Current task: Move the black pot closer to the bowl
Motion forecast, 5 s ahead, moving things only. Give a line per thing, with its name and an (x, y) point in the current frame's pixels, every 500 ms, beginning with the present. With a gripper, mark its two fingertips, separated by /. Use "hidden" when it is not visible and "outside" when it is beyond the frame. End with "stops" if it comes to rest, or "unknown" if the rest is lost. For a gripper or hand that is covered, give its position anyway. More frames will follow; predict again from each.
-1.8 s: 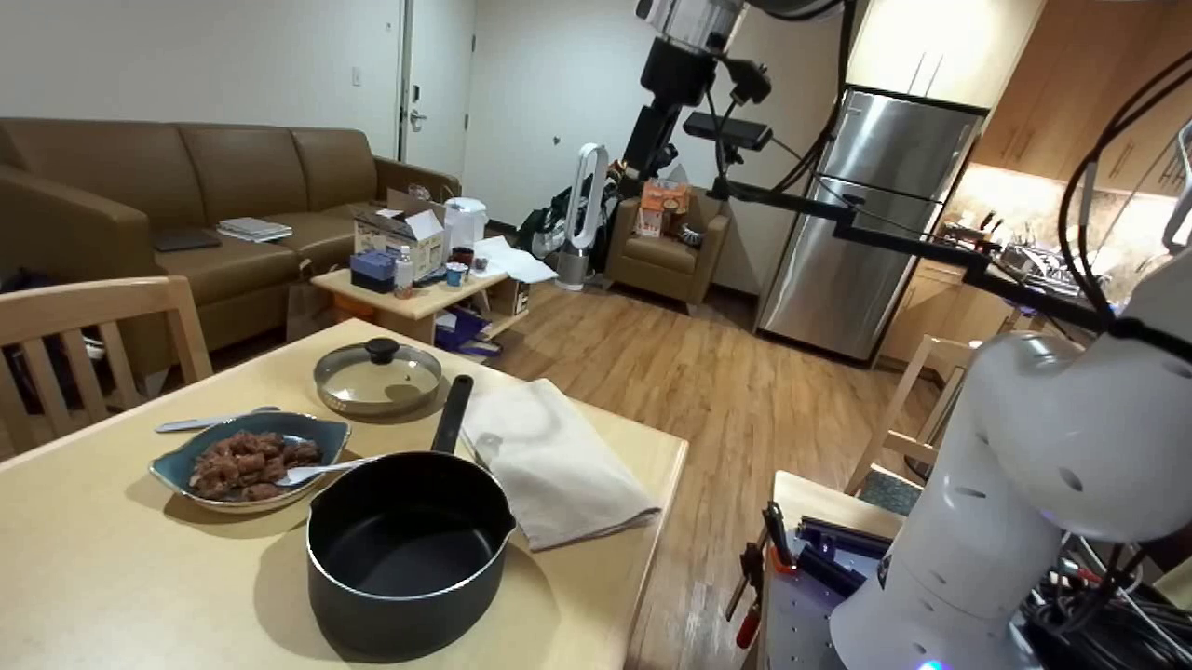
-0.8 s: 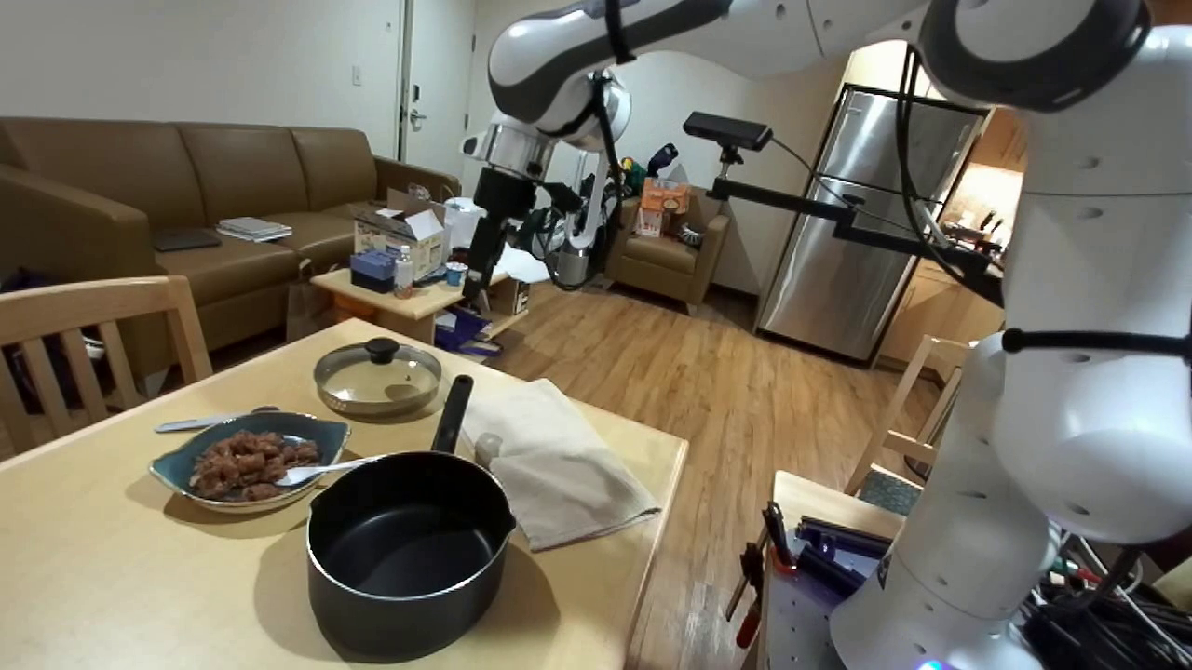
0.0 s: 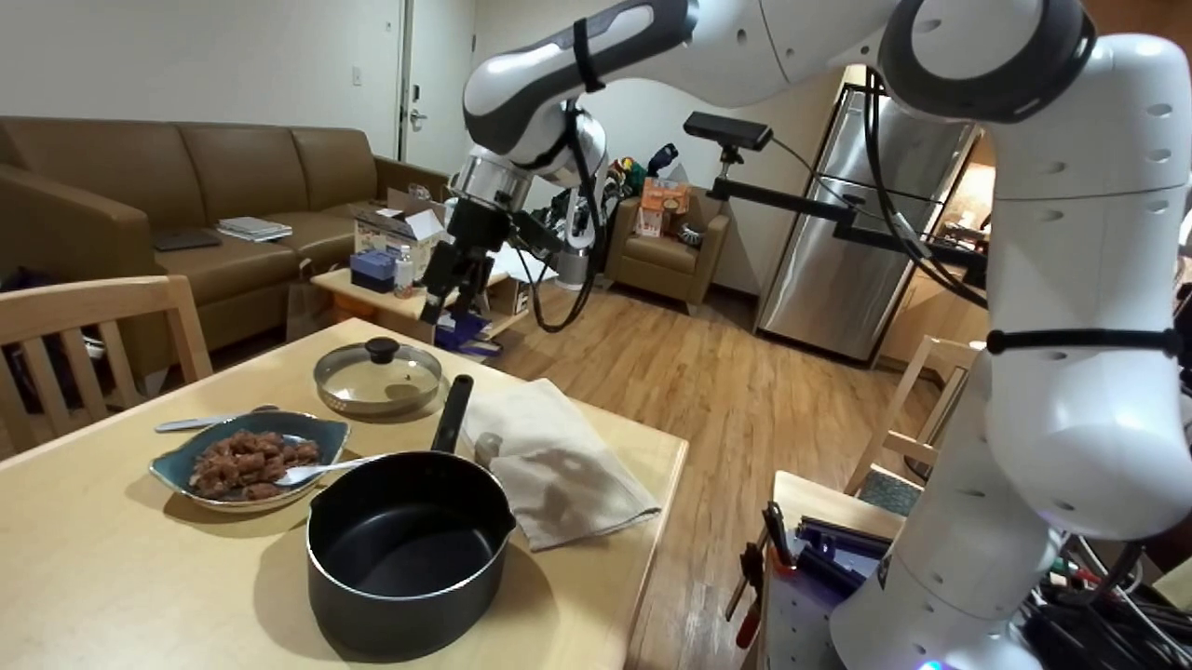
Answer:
gripper: (457, 321)/(430, 322) (450, 324)/(417, 328) (457, 330)/(414, 341) (464, 319)/(418, 332) (475, 325)/(426, 339) (482, 355)/(430, 373) (491, 360)/(438, 378) (513, 367)/(461, 389) (510, 366)/(458, 386) (510, 369)/(454, 383) (512, 384)/(456, 397)

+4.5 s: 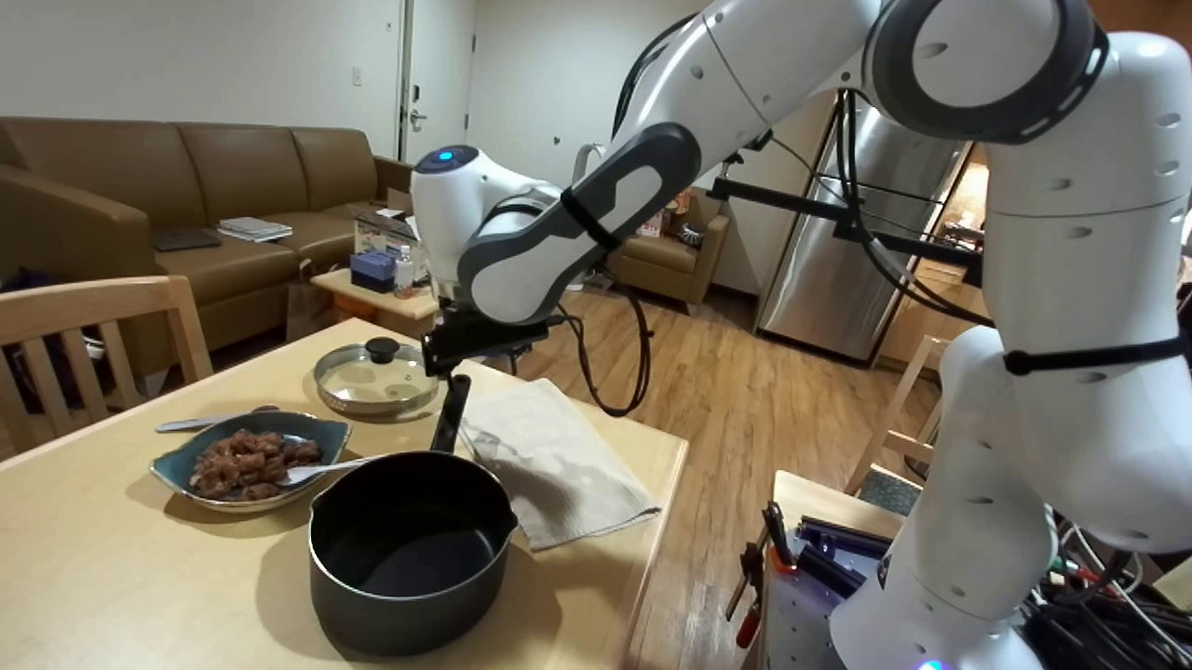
gripper: (511, 372)/(455, 386) (512, 384)/(456, 397) (505, 361)/(448, 373) (501, 342)/(442, 352) (487, 339)/(427, 349) (459, 370)/(399, 381) (459, 384)/(398, 394) (477, 405)/(416, 409) (472, 420)/(410, 423) stops

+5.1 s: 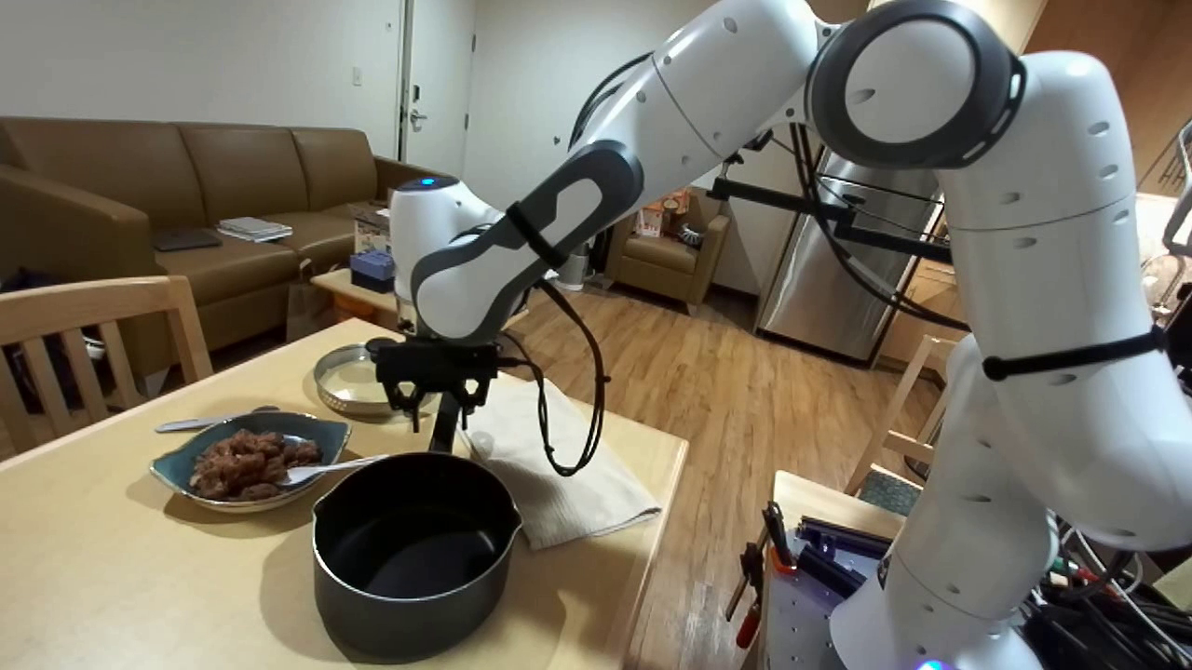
black pot: (415, 545) (419, 544) (453, 519) (454, 511) (455, 505) stops
teal bowl of meat: (250, 462) (250, 462) (250, 462) (240, 462) (232, 461) stops
silver fork: (326, 469) (326, 469) (326, 469) (318, 469) (309, 470) (298, 474) stops
gripper: (463, 425)/(420, 427) (457, 427)/(429, 428) (448, 412)/(444, 413) (407, 430)/(405, 431) (365, 451)/(363, 452) (365, 442)/(360, 447) (372, 434)/(358, 448) (374, 431)/(356, 449) (378, 385)/(340, 425) (379, 370)/(339, 414) (367, 387)/(337, 421)

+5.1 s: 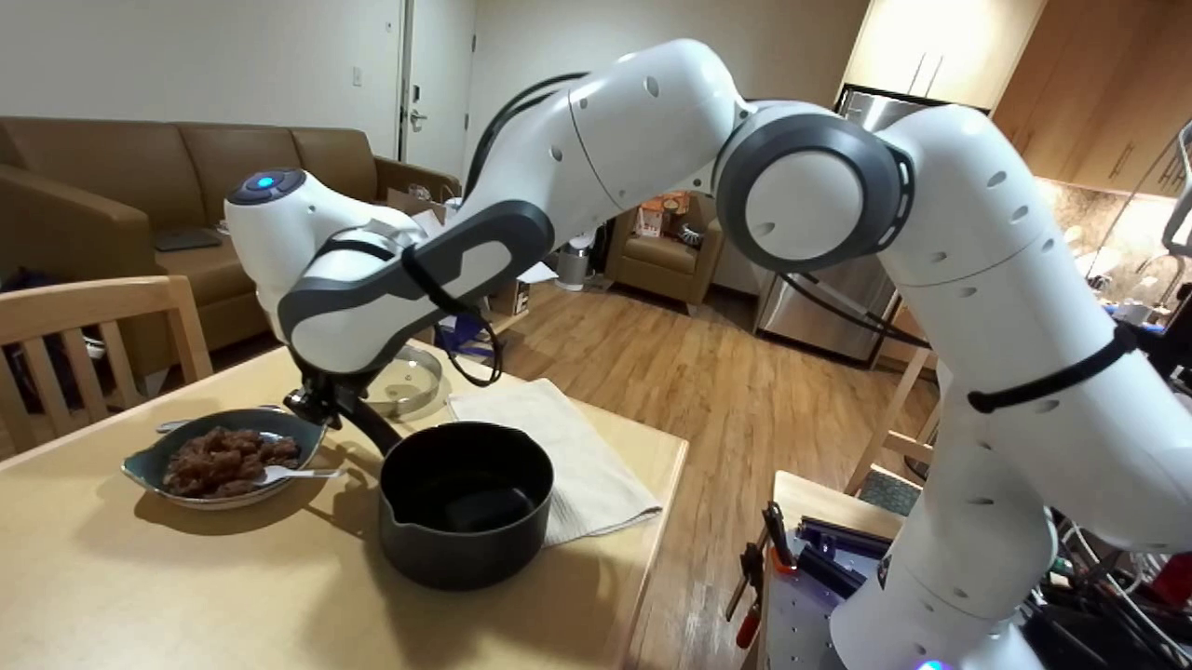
black pot: (456, 501) (468, 481) (459, 467) (448, 454) (428, 449) (409, 444) (400, 443) (382, 431) (385, 447) (380, 459) (379, 463)
silver fork: (296, 475) (296, 475) (295, 475) (294, 475) (283, 485) (272, 494) (268, 497) (263, 497) (263, 497) (268, 514) hidden
gripper: (362, 394)/(337, 423) (344, 415)/(329, 434) (326, 430)/(316, 451) (296, 434)/(291, 457) (263, 451)/(263, 476) (233, 502)/(244, 525) (226, 501)/(238, 524) (202, 427)/(209, 452) (207, 483)/(217, 509) (203, 539)/(220, 563) (169, 566)/(188, 592)

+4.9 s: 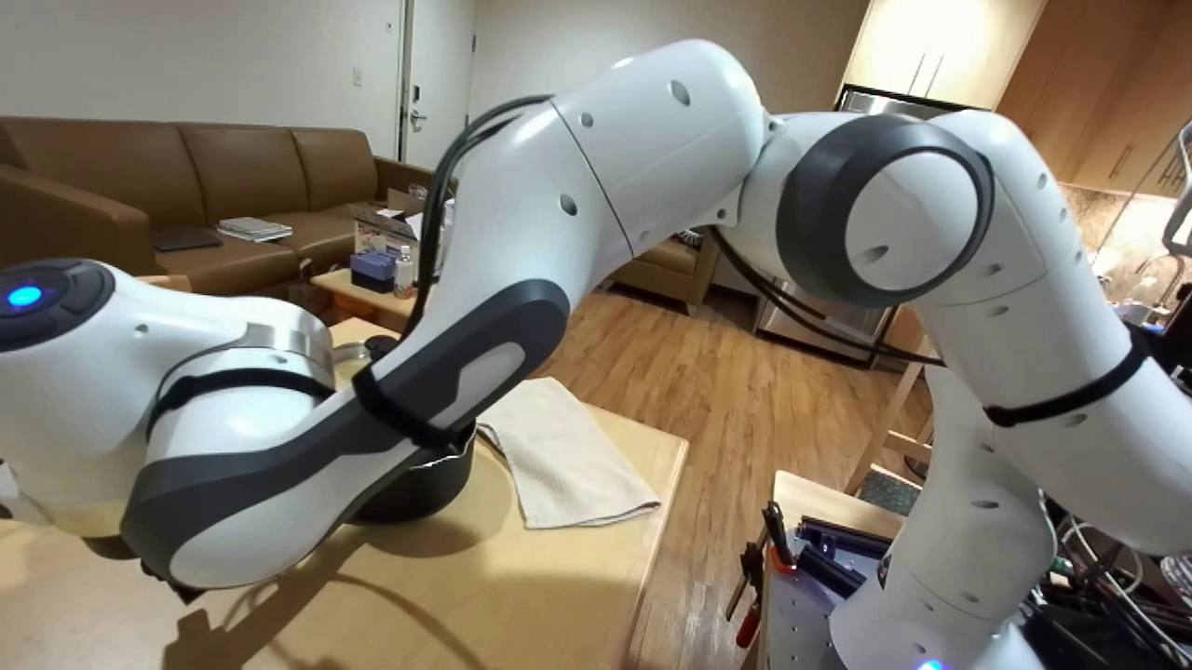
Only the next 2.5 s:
gripper: (176, 560)/(195, 586) (168, 602)/(194, 644) (181, 601)/outside (134, 613)/outside outside (68, 390)/(71, 511)

